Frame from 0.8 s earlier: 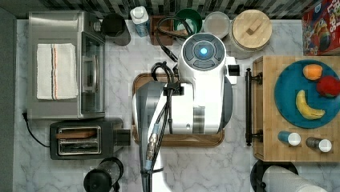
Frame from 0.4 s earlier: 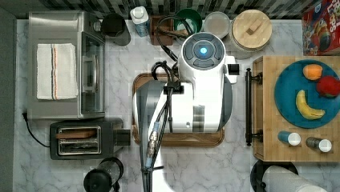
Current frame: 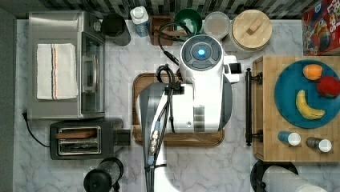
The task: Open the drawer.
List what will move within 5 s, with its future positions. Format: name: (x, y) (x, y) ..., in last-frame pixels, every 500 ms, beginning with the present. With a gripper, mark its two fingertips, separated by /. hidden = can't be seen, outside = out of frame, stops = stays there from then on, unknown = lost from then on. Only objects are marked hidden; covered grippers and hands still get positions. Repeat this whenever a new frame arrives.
gripper: (212, 96)/(190, 80) (229, 95)/(203, 88) (256, 99)/(229, 96) (269, 96)/(241, 95) (263, 90)/(237, 92) (257, 93)/(233, 95) (256, 89)/(232, 92) (256, 99)/(233, 101) (253, 105)/(231, 106) (253, 102)/(230, 103) (252, 103)/(229, 104)

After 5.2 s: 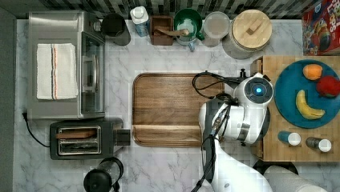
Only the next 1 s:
wooden drawer with black handle: (287, 108) (270, 108) (247, 108)
small bag of chips: hidden (264, 98) (244, 98)
pale rectangular bar: hidden (267, 124) (248, 124)
gripper: (248, 103)/(225, 102) (227, 100)/(206, 101) (202, 99)/(181, 100)

